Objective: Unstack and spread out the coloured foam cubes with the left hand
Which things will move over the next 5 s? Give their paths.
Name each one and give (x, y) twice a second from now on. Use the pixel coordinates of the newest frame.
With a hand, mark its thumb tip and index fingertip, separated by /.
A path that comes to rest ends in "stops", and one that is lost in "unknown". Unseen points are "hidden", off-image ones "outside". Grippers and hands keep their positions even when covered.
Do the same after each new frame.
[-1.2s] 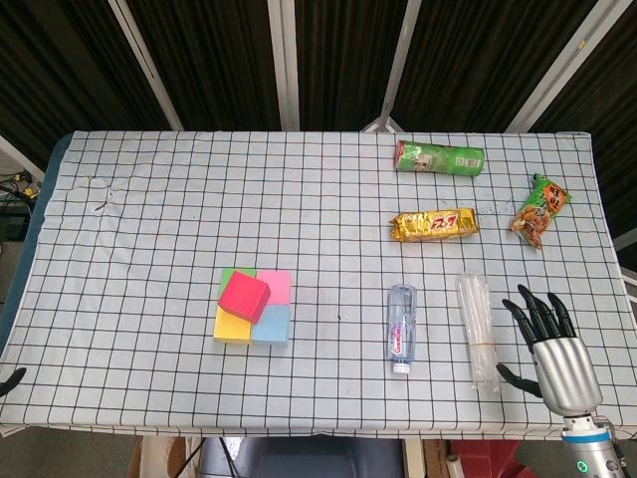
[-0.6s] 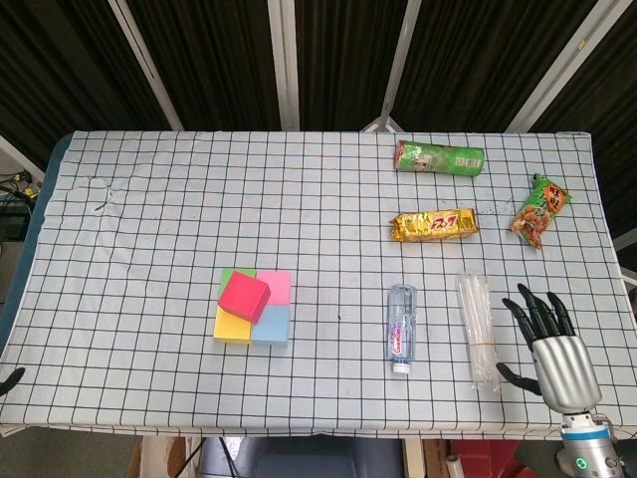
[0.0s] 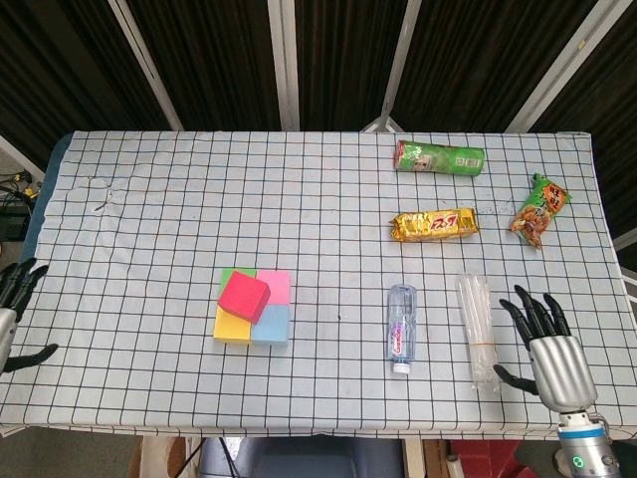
red foam cube: (244, 297) (244, 297) (244, 297) (244, 297) (236, 287) (197, 259) (142, 233) (102, 244) stops
left robot hand: (56, 347)/(47, 267) (133, 326)/(157, 251) (188, 324)/(220, 255) (224, 322)/(258, 259) (228, 307)/(255, 254) (189, 274)/(206, 222) (149, 244)/(161, 183) (184, 277)/(209, 211) (177, 317)/(211, 253) (170, 343)/(208, 283) (189, 353)/(226, 295)

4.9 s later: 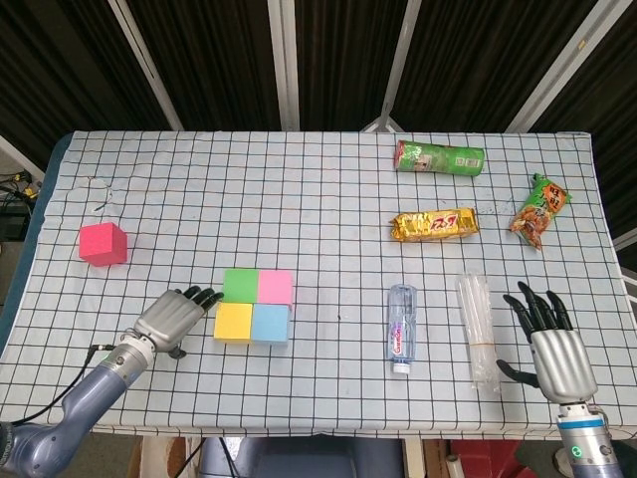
yellow foam cube: (233, 324) (235, 324) (239, 321) (216, 295) (198, 231) (193, 198) (193, 189) stops
green foam cube: (240, 287) (271, 286) (285, 284) (260, 283) (260, 283) (260, 283) (260, 283) (258, 281) (254, 278) (204, 257) (215, 253)
pink foam cube: (275, 289) (305, 287) (325, 284) stops
left robot hand: (185, 354)/(222, 295) (215, 352)/(256, 293) (234, 341)/(270, 288) (212, 316)/(235, 270) (194, 258)/(211, 204) (200, 259)/(223, 195) (228, 294)/(258, 234) (240, 313)/(272, 260) (249, 300)/(277, 256) (199, 282)/(221, 232) (181, 295)/(200, 230)

